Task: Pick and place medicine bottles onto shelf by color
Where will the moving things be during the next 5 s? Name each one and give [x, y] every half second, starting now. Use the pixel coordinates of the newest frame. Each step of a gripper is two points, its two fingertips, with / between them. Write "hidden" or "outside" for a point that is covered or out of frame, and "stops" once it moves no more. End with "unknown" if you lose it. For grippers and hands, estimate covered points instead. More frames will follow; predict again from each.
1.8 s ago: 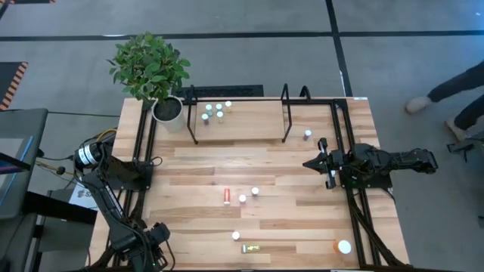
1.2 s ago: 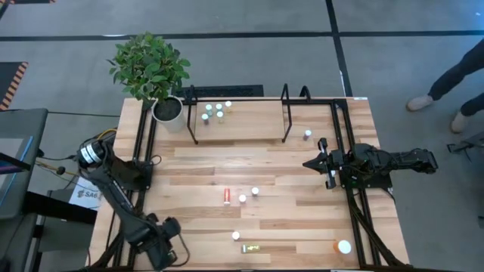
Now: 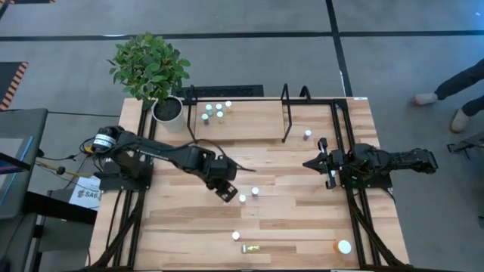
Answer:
robot's left gripper: [223, 189]/[227, 192] [217, 156]/[220, 160] [213, 141]/[216, 145] [215, 131]/[217, 135] [214, 127]/[216, 131] [214, 126]/[214, 131] [214, 124]/[215, 129] [215, 120]/[217, 127] [227, 114]/[229, 121] [251, 124]/[252, 132] [264, 128]/[268, 135]

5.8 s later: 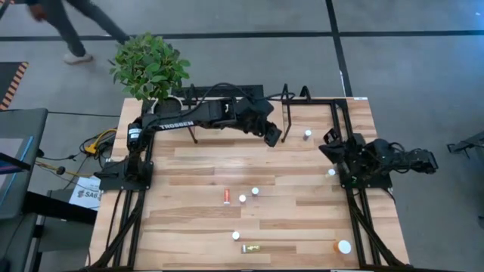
robot's left gripper: [275, 127]/[281, 132] [274, 121]/[279, 127] [272, 114]/[277, 120] [271, 114]/[277, 120] [269, 115]/[275, 121] [268, 117]/[273, 123] [266, 118]/[271, 124] [263, 114]/[268, 120] stops
robot's right gripper: [322, 146]/[321, 145] [324, 124]/[323, 123] [327, 120]/[327, 120] [319, 120]/[321, 119] [322, 132]/[329, 130] [315, 129]/[323, 127] [310, 126]/[319, 123] [307, 129]/[315, 125] [304, 134]/[309, 129] stops

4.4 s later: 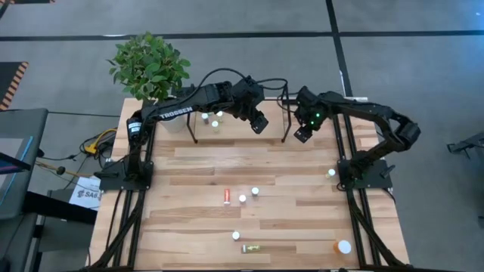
robot's left gripper: [260, 114]/[265, 120] [260, 114]/[264, 120] [259, 114]/[264, 120] [259, 114]/[264, 120] [257, 117]/[262, 123] [246, 133]/[251, 139] [225, 142]/[230, 149] [208, 141]/[214, 148] [204, 136]/[209, 144] [203, 129]/[210, 136] [203, 126]/[209, 133]
robot's right gripper: [301, 136]/[307, 130] [303, 135]/[309, 128] [303, 138]/[308, 132] [308, 139]/[311, 136] [312, 146]/[315, 142] [302, 160]/[305, 154] [278, 151]/[279, 144] [262, 135]/[263, 130] [262, 120]/[265, 116] [265, 112]/[267, 108] [266, 109]/[268, 104]

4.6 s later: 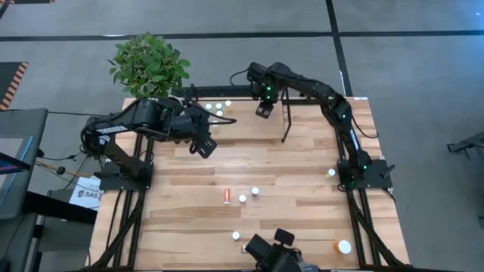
robot's right gripper: [266, 111]/[269, 106] [266, 109]/[267, 104] [265, 109]/[267, 103] [263, 111]/[265, 106] [262, 113]/[265, 106] [259, 102]/[263, 94] [275, 107]/[281, 100] [310, 155]/[317, 148] [330, 173]/[335, 163] stops

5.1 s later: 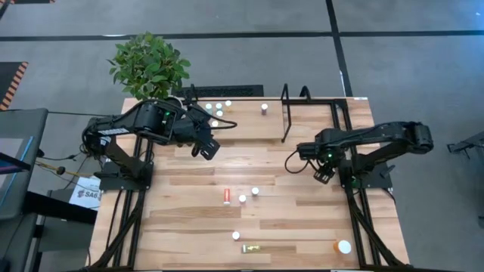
robot's right gripper: [331, 174]/[337, 165] [333, 175]/[337, 165] [329, 174]/[332, 163] [327, 172]/[328, 161] [327, 167]/[323, 157] [321, 164]/[314, 156] [334, 167]/[327, 159] [334, 170]/[326, 163] [322, 172]/[316, 165] [318, 171]/[314, 167] [292, 163]/[290, 158]

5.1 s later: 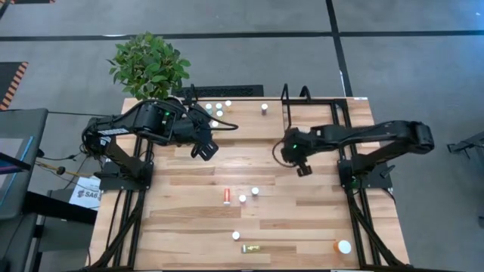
yellow medicine bottle: hidden [279, 137] [279, 132] [278, 127] [278, 121] [278, 119] [278, 118] [278, 124] [275, 137] [272, 150] [269, 159]
robot's left gripper: [205, 127]/[211, 135] [227, 129]/[233, 138] [261, 132]/[264, 142] [264, 118]/[271, 131] [274, 117]/[282, 131] [275, 115]/[282, 127] [279, 120]/[282, 126] [279, 122]/[282, 127] [274, 142]/[275, 146] [268, 163]/[269, 167] [266, 167]/[266, 171]
robot's right gripper: [285, 159]/[284, 153] [275, 138]/[276, 131] [274, 127]/[275, 120] [276, 119]/[277, 111] [275, 119]/[276, 110] [276, 116]/[277, 108] [276, 118]/[276, 109] [278, 120]/[279, 109] [293, 132]/[296, 123] [277, 154]/[279, 145] [273, 161]/[274, 151]

